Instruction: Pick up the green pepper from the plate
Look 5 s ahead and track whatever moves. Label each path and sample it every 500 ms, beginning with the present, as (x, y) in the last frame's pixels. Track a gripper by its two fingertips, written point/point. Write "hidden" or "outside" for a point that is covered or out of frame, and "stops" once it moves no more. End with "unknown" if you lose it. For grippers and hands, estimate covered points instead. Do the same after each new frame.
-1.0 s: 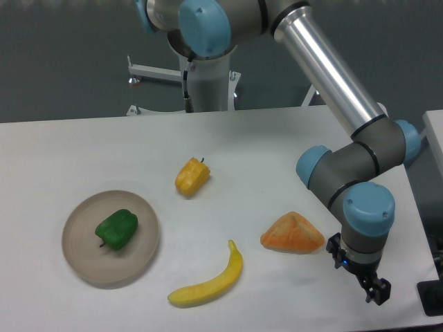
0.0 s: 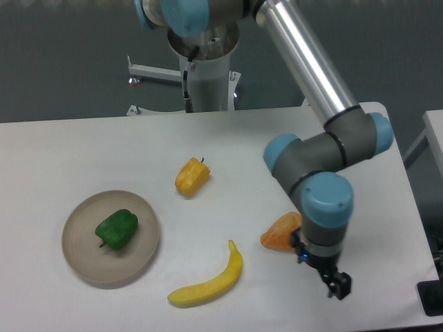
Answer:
gripper: (333, 293)/(305, 261) (265, 268)/(233, 241) (197, 233)/(162, 212) (164, 218)/(129, 200) (148, 222)/(115, 203) (139, 227)/(107, 208) (135, 230)/(104, 210) (136, 233)/(105, 213) (134, 234)/(105, 215) (130, 233)/(107, 218) (127, 232)/(109, 220)

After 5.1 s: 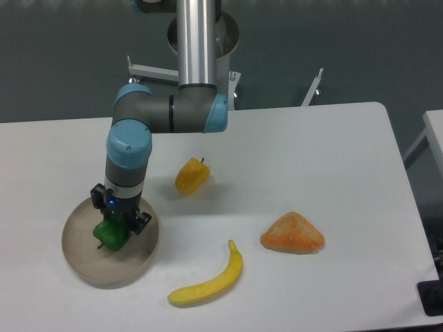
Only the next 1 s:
green bell pepper: (113, 230) (128, 232) (193, 223)
gripper: (127, 233)/(109, 221) (139, 233)/(121, 221) (208, 225)/(190, 211)

